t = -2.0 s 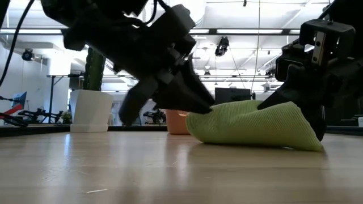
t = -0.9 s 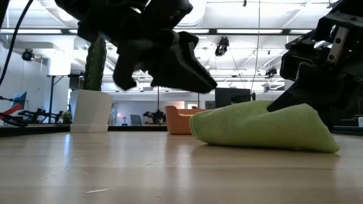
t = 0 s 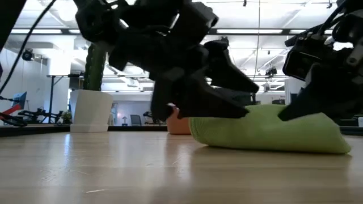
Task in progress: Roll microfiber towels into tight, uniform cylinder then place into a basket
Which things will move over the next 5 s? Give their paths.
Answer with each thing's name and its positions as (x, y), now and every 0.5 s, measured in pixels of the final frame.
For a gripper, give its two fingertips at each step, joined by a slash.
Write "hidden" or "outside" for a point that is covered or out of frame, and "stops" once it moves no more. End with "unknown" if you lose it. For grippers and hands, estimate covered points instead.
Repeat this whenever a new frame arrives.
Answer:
green microfiber towel: (268, 129) (292, 131) (303, 130) (305, 129) (305, 129) (305, 129) (305, 129) (308, 130) (311, 130) (315, 126) (306, 99)
robot's left gripper: (254, 86)/(246, 108) (271, 79)/(264, 91) (271, 138)/(260, 136) (278, 135)/(271, 130) (288, 127)/(286, 124) (277, 142)/(277, 136) (274, 162)/(274, 154) (281, 159)/(279, 149) (294, 135)/(293, 133) (279, 130)/(279, 130) (259, 116)/(259, 116)
robot's right gripper: (292, 129)/(292, 129) outside outside outside outside outside outside outside outside outside outside

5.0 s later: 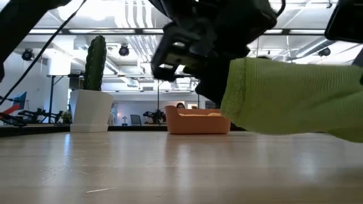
green microfiber towel: (306, 99) (297, 115) (288, 128) (281, 131) (277, 131) (271, 121) (225, 124) stops
robot's left gripper: (259, 116)/(259, 116) (238, 144)/(238, 144) (238, 150)/(237, 150) (239, 148)/(238, 148) (237, 144)/(234, 144) (245, 93)/(245, 94) (201, 59)/(201, 59) (200, 68)/(200, 68) (202, 74)/(200, 74) (200, 111)/(194, 119) (191, 112)/(184, 121)
robot's right gripper: outside outside outside/(306, 39) (345, 76)/(307, 73) outside outside outside (255, 73)/(259, 71) (262, 81)/(262, 83) (258, 117)/(253, 104) (261, 130)/(252, 108)

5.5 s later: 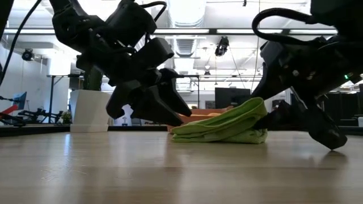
green microfiber towel: (225, 124) (225, 124) (218, 121) (196, 95) (214, 118) (188, 101) (132, 56) (77, 11) (169, 100) (213, 132) (217, 131)
robot's left gripper: (190, 112)/(183, 121) (190, 112)/(183, 121) (190, 101)/(183, 109) (150, 51)/(142, 51) (135, 47)/(125, 41) (148, 88)/(124, 85) (156, 72)/(141, 65) (106, 5)/outside outside outside (199, 67)/(197, 68)
robot's right gripper: (253, 127)/(246, 107) (250, 123)/(246, 111) (237, 108)/(237, 108) (208, 60)/(208, 60) (255, 134)/(256, 135) (237, 106)/(237, 106) (201, 62)/(201, 62) outside (228, 127)/(228, 127) (246, 134)/(246, 134) (255, 133)/(255, 133)

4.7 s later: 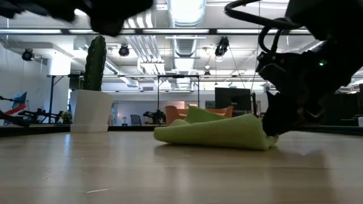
green microfiber towel: (218, 130) (217, 132) (221, 132) (224, 132) (214, 128) (204, 124) (206, 133) (225, 118) (232, 104) (248, 112) (264, 118)
robot's left gripper: outside (200, 88)/(199, 92) (175, 111)/(157, 131) (190, 125)/(177, 145) (196, 143)/(192, 151) (193, 85)/(193, 85) (193, 138)/(193, 138) (209, 113)/(209, 113) (211, 67)/(211, 67) (223, 91)/(223, 91) (241, 105)/(241, 105)
robot's right gripper: (256, 140)/(256, 140) (256, 130)/(258, 130) (246, 105)/(249, 106) (228, 54)/(226, 56) (245, 86)/(240, 83) (276, 65)/(262, 67) (282, 90)/(259, 85) (284, 165)/(246, 122) (280, 164)/(256, 136) (293, 165)/(284, 157) (321, 183)/(287, 154)

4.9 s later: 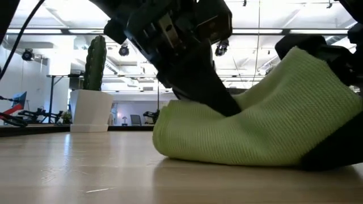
green microfiber towel: (261, 119) (278, 113) (286, 128) (289, 131) (288, 124) (286, 118) (272, 125) (264, 139) (258, 165) (268, 167) (274, 168)
robot's left gripper: (238, 106)/(238, 106) (251, 101)/(251, 101) (283, 139)/(283, 139) (287, 128)/(287, 128) (282, 126)/(282, 126) (282, 62)/(282, 62) (282, 47)/(282, 47) (287, 80)/(287, 79) (306, 157)/(306, 156) (311, 180)/(318, 163) (317, 178)/(328, 162)
robot's right gripper: (312, 178)/(286, 157) (345, 170)/(293, 129) outside/(319, 92) outside outside/(354, 66) outside/(361, 82) outside outside outside outside outside

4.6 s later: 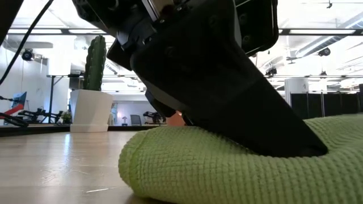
green microfiber towel: (269, 167) (275, 168) (280, 165) (277, 155) (282, 152) (262, 153) (253, 153) (247, 154) (246, 153) (250, 148) (253, 144)
robot's left gripper: (309, 181)/(317, 165) (319, 176)/(330, 160) (317, 170)/(323, 154) (218, 52)/(209, 41) outside/(140, 1) (191, 102)/(161, 139) (188, 110)/(144, 161) (207, 121)/(162, 175) (197, 138)/(152, 189) (190, 176)/outside outside
robot's right gripper: outside outside outside outside outside outside (260, 184)/(260, 184) (220, 147)/(220, 147) (221, 161)/(221, 161) (214, 110)/(214, 110) (242, 105)/(241, 105)

